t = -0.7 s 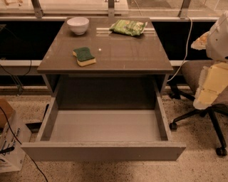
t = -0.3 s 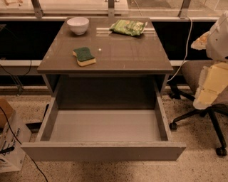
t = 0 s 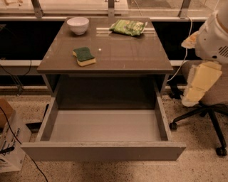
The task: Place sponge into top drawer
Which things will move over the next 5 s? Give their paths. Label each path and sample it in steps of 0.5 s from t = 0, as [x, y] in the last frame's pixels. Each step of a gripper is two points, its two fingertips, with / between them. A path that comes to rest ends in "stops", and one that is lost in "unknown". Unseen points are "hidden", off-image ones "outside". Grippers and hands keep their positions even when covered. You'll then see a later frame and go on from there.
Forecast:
robot gripper: [187, 104]/[182, 45] [164, 94]/[163, 45] [144, 85]/[146, 44] [134, 78]/[135, 42] [127, 77]/[130, 42] [115, 75]/[121, 41] [102, 70]/[110, 38] [92, 67]/[100, 38] [85, 67]/[94, 41] [81, 67]/[89, 44] [81, 66]/[87, 47]

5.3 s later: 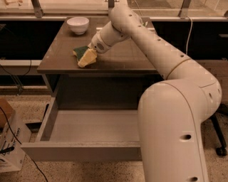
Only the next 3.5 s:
green and yellow sponge: [84, 56] [91, 62] [97, 68] [103, 78] [112, 95] [112, 101] [112, 108] [112, 113]
robot gripper: [81, 65]/[85, 49] [88, 72]/[92, 55] [95, 80]/[98, 61] [102, 90]/[105, 71] [111, 107]/[113, 86] [110, 113]/[113, 94] [110, 119]/[113, 102] [110, 123]/[113, 107]

